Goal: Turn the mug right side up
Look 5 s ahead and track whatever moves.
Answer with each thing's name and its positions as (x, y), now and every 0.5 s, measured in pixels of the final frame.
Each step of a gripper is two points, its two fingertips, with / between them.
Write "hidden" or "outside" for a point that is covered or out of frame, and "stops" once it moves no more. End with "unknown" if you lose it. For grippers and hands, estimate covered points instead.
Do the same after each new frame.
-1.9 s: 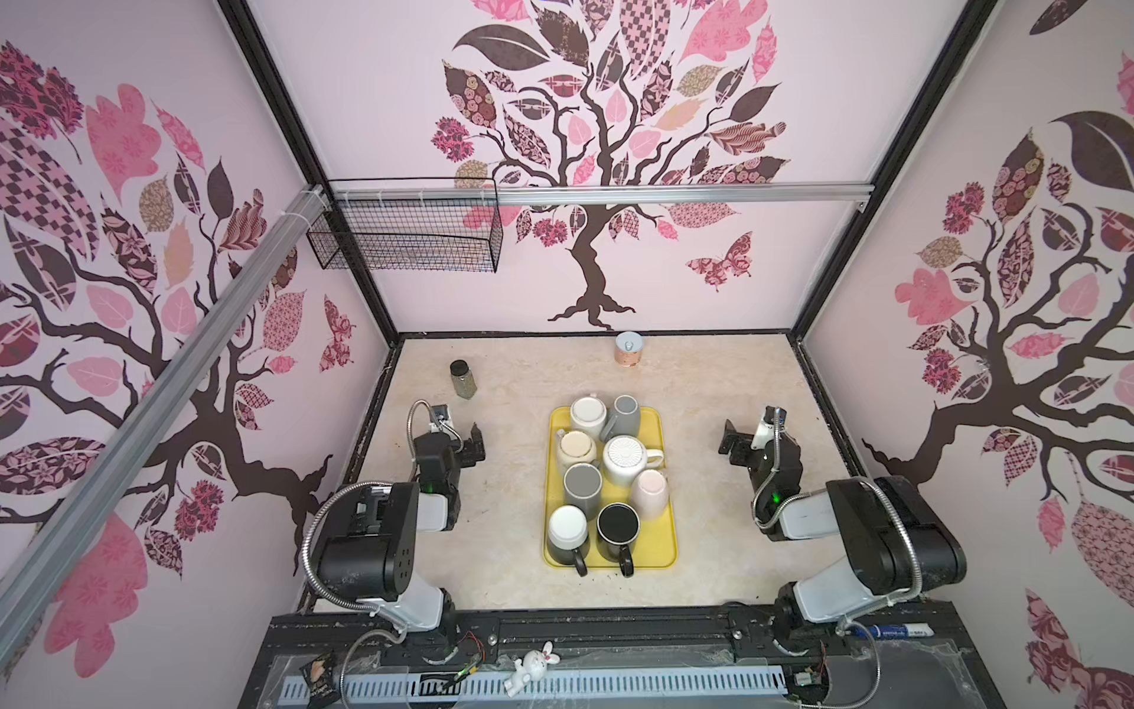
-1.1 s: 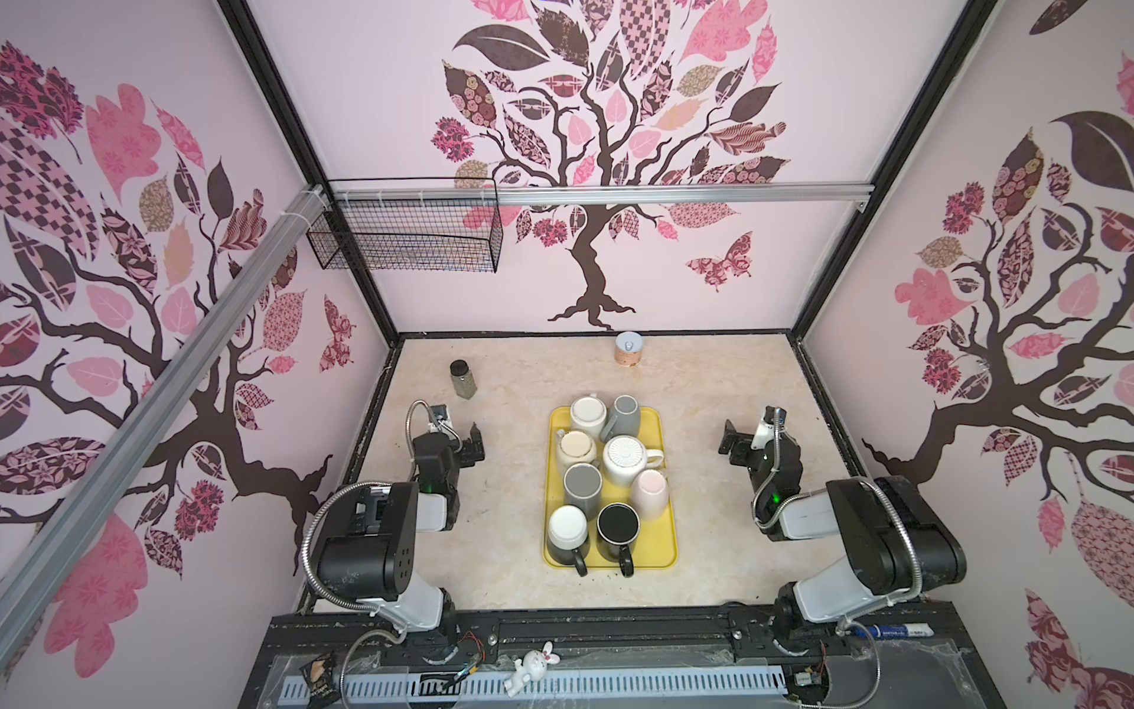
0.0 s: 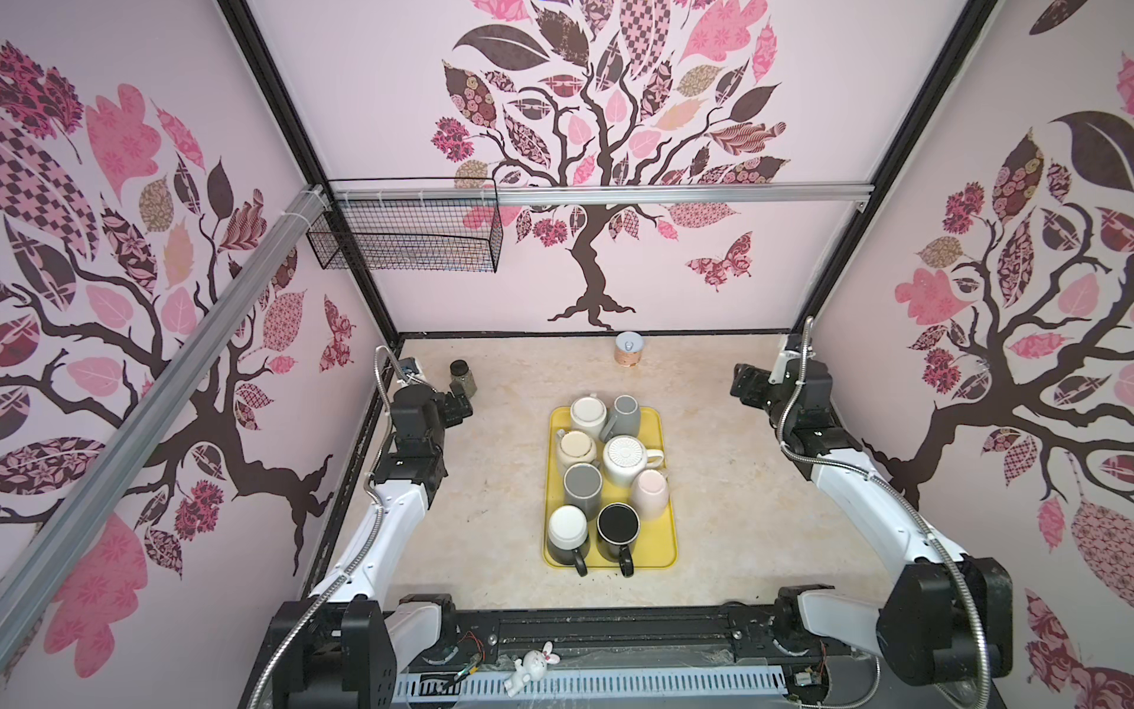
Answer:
yellow tray: (608, 486) (608, 486) (609, 484) (636, 470) (680, 446) (716, 426) stops
black mug with white base: (567, 535) (567, 535) (570, 535) (600, 517) (648, 487) (687, 462) stops
black mug: (618, 534) (618, 534) (620, 532) (648, 515) (693, 488) (730, 465) stops
white mug: (588, 417) (588, 417) (590, 415) (617, 403) (661, 383) (696, 367) stops
blue-gray mug: (622, 418) (622, 418) (623, 417) (649, 405) (692, 385) (727, 369) stops
cream mug: (576, 450) (576, 450) (577, 450) (605, 436) (651, 414) (688, 395) stops
wide white mug: (626, 459) (626, 459) (626, 457) (652, 442) (696, 419) (732, 400) stops
gray mug: (583, 489) (583, 489) (584, 488) (613, 472) (660, 446) (698, 425) stops
pink mug: (649, 493) (649, 493) (645, 491) (666, 476) (705, 452) (736, 432) stops
left gripper: (464, 388)/(445, 390) (530, 452)/(523, 440) (545, 492)/(542, 481) (579, 492)/(577, 483) (625, 465)/(623, 457) (661, 439)/(657, 431) (647, 430)/(642, 417) (615, 467)/(612, 453) (610, 481)/(606, 467) (645, 487)/(643, 469) (682, 484)/(675, 470)
right gripper: (732, 383)/(742, 367) (689, 484)/(696, 470) (673, 500)/(676, 489) (684, 495)/(686, 484) (713, 475)/(716, 464) (728, 467)/(732, 455) (691, 497)/(698, 481) (680, 490)/(686, 474) (664, 483)/(671, 465) (686, 479)/(695, 462) (702, 484)/(712, 466)

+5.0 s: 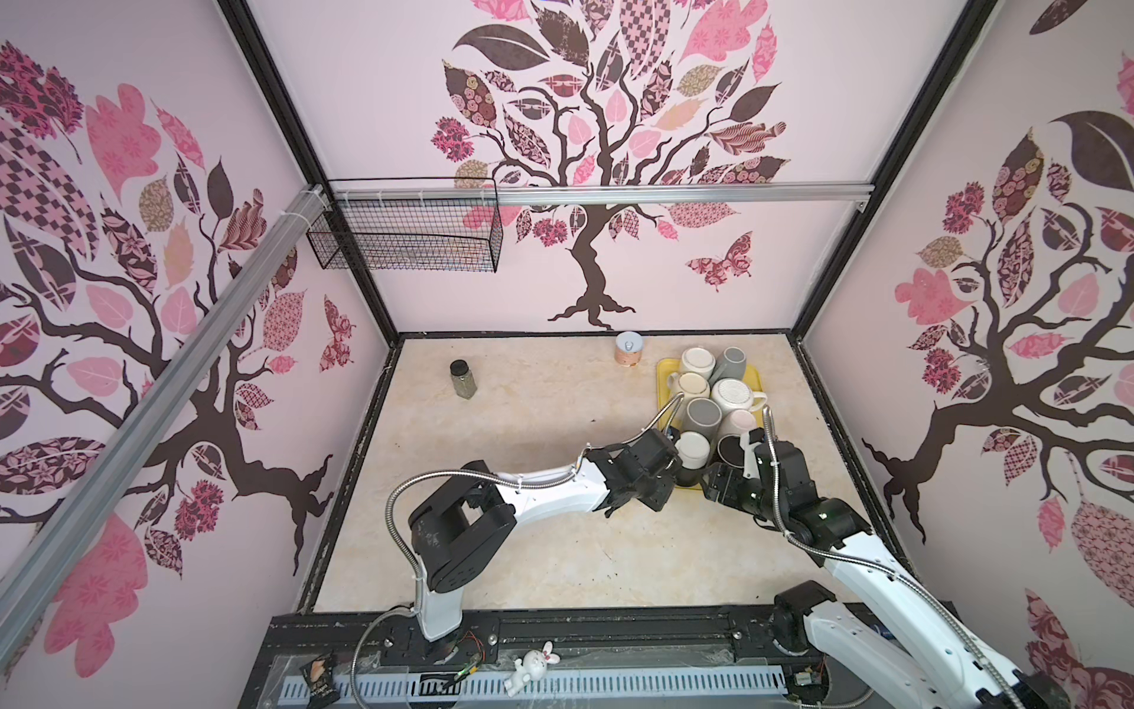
black mug with white base: (689, 459) (689, 459) (686, 456) (672, 446) (649, 423) (619, 393) (621, 386) (617, 386) (610, 386) (606, 382) (601, 379)
left gripper: (682, 484)/(675, 470) (694, 476)/(687, 466) (695, 471)/(688, 463) (669, 467)/(662, 458) (644, 450)/(637, 441) (619, 424)/(612, 416) (618, 422)/(609, 413) (615, 421)/(606, 413) (605, 428)/(596, 415) (582, 438)/(574, 425) (559, 449)/(551, 435)
right gripper: (702, 484)/(712, 466) (703, 488)/(713, 471) (703, 489)/(715, 473) (703, 483)/(719, 471) (682, 469)/(693, 456) (645, 449)/(647, 433) (621, 430)/(623, 415) (618, 425)/(619, 415) (614, 422)/(616, 413) (608, 413)/(611, 405) (602, 404)/(606, 397)

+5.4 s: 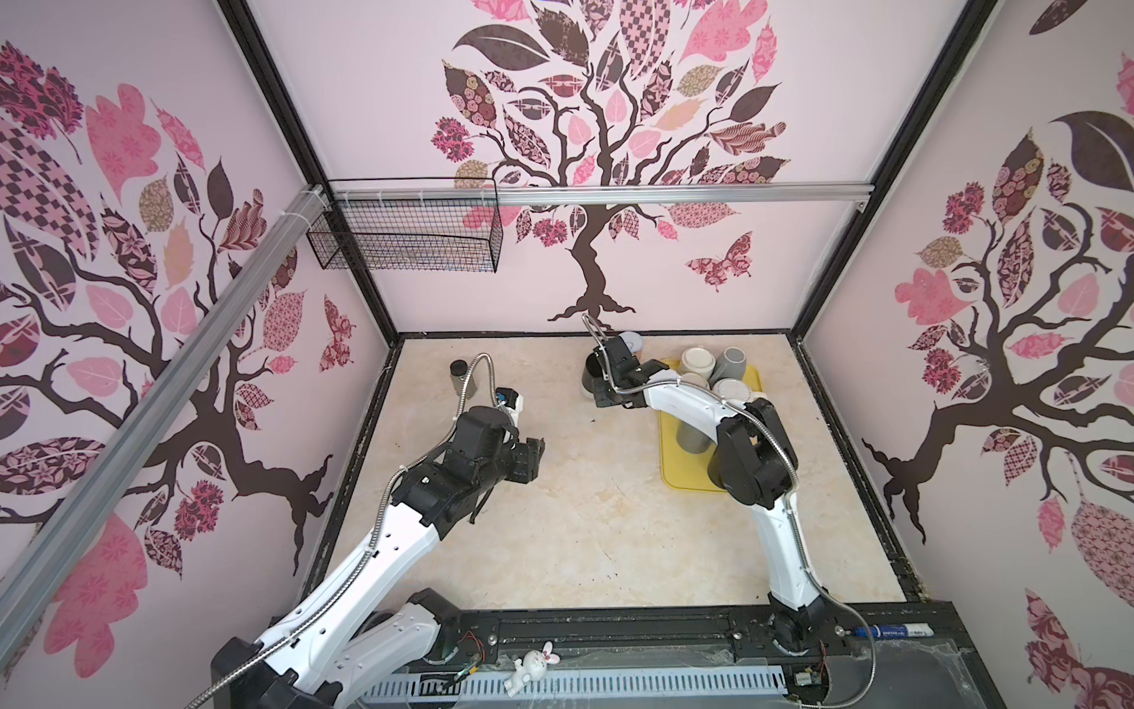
left gripper: (540, 457)/(533, 443) (540, 459)/(533, 445) (544, 454)/(537, 440) (585, 473)/(581, 457) (647, 477)/(643, 459) (633, 491)/(629, 473) (630, 491)/(627, 473) (658, 501)/(655, 481) (694, 494)/(689, 477) (712, 480)/(704, 468) (712, 480)/(705, 469)
right gripper: (597, 397)/(602, 390) (608, 383)/(615, 378) (604, 379)/(615, 374) (666, 383)/(673, 367) (751, 450)/(760, 432) (725, 486)/(735, 473) (698, 476)/(708, 466) (704, 471)/(716, 460) (725, 477)/(739, 462) (733, 480)/(748, 464) (734, 479)/(748, 464)

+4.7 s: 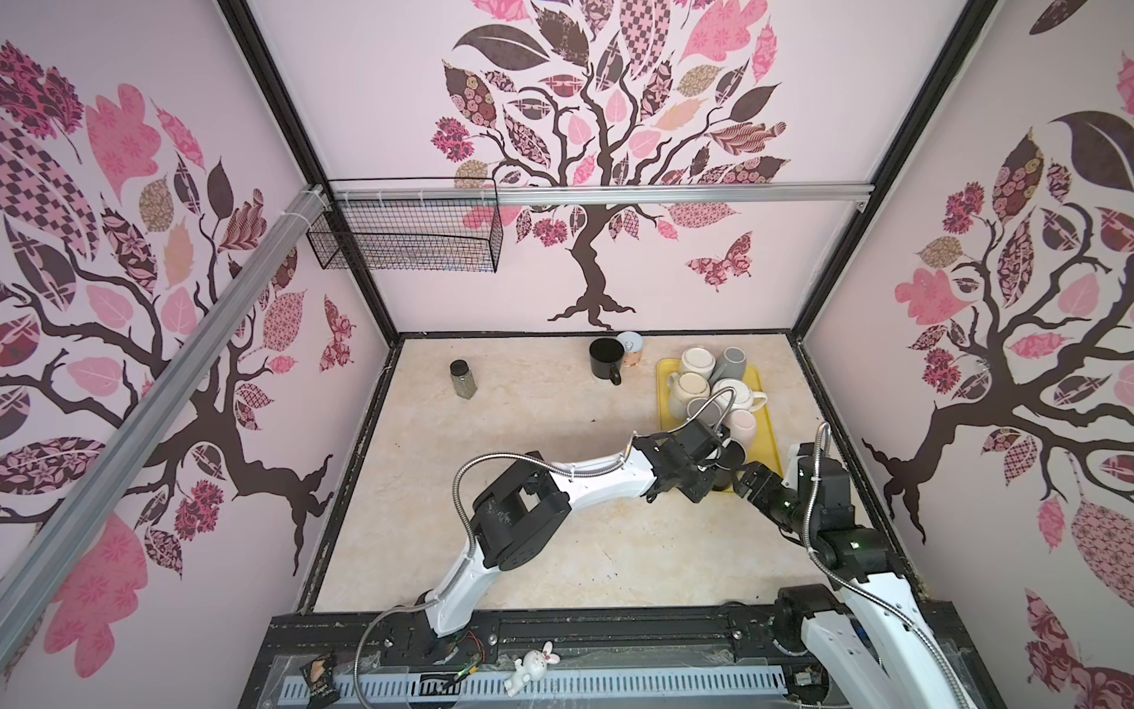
black mug: (721, 464) (714, 463) (702, 456) (595, 408) (594, 415) (596, 422) (596, 424) (600, 427) (606, 429) (614, 432) (631, 439)
left gripper: (716, 477)/(709, 466) (709, 482)/(702, 471) (691, 479)/(684, 468) (595, 443)/(588, 434) (617, 433)/(615, 422) (625, 434)/(623, 423) (626, 434)/(624, 424) (630, 438)/(628, 426) (636, 440)/(634, 428) (635, 442)/(631, 427) (627, 443)/(620, 422)
right gripper: (734, 480)/(749, 464) (734, 479)/(748, 464) (730, 471)/(746, 463) (703, 473)/(719, 464) (653, 461)/(671, 453) (626, 462)/(642, 453) (616, 456)/(632, 448) (618, 453)/(630, 443) (624, 453)/(634, 443) (632, 454)/(640, 445) (643, 456)/(650, 446)

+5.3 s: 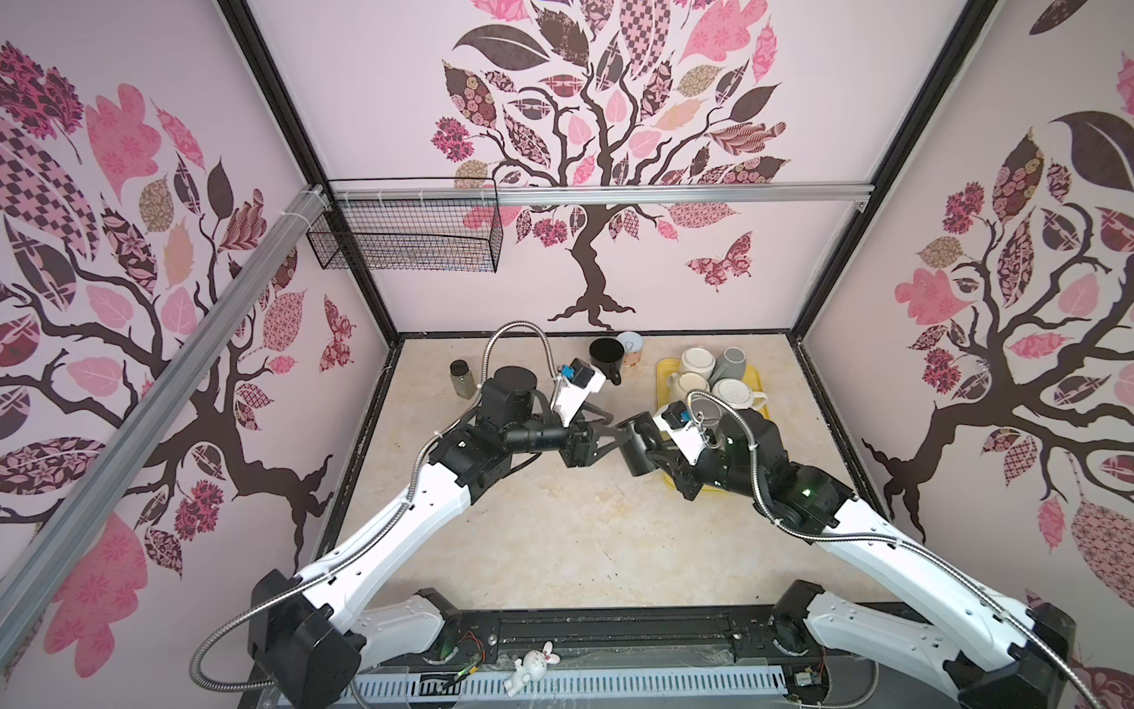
black mug: (641, 443) (633, 474) (628, 495) (626, 504) (636, 496) (639, 475) (637, 477) (634, 487) (638, 500) (645, 512) (646, 512)
left gripper: (622, 443)/(613, 418) (622, 480)/(617, 449) (628, 486)/(626, 464) (637, 482)/(633, 469) (650, 471)/(643, 463) (644, 448)/(638, 440) (640, 447)/(635, 438) (637, 457)/(632, 446) (641, 471)/(638, 454) (647, 485)/(645, 463) (647, 490)/(644, 475)
right gripper: (650, 457)/(656, 447) (652, 482)/(656, 471) (650, 493)/(654, 481) (650, 492)/(653, 478) (659, 473)/(664, 450) (664, 467)/(664, 448) (662, 466)/(662, 449) (654, 469)/(656, 456) (650, 480)/(653, 469) (648, 491)/(652, 480) (647, 491)/(650, 480)

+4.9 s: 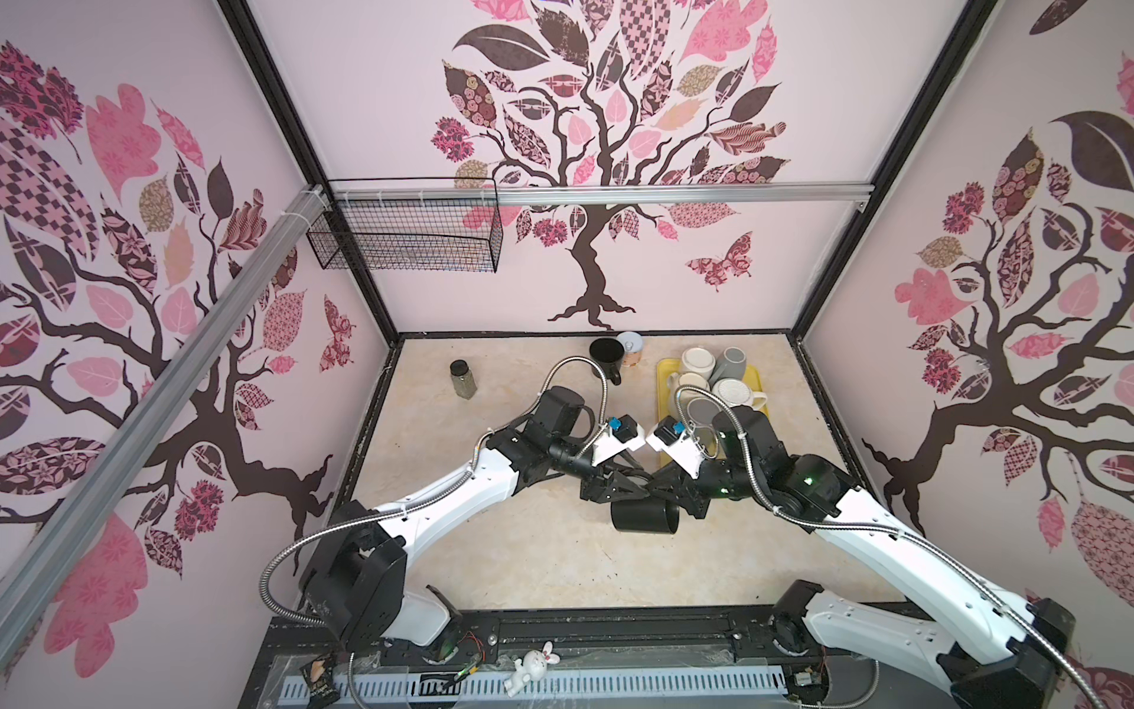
black mug: (645, 512) (645, 498) (637, 464) (629, 432) (625, 422) (622, 431) (622, 443) (626, 452) (628, 451) (614, 441) (587, 424)
left gripper: (647, 493)/(645, 473) (644, 477)/(638, 467) (631, 452)/(625, 443) (619, 426)/(613, 419) (616, 417)/(609, 410) (611, 426)/(605, 418) (608, 443)/(602, 434) (610, 461)/(603, 452) (616, 463)/(607, 454) (605, 458)/(597, 450) (581, 445)/(572, 438)
right gripper: (647, 491)/(650, 480) (655, 482)/(657, 464) (669, 466)/(666, 445) (677, 455)/(673, 439) (675, 453)/(670, 437) (665, 460)/(665, 447) (655, 472)/(662, 461) (649, 480)/(660, 470) (656, 479)/(667, 468) (662, 478)/(673, 468) (668, 477)/(678, 467)

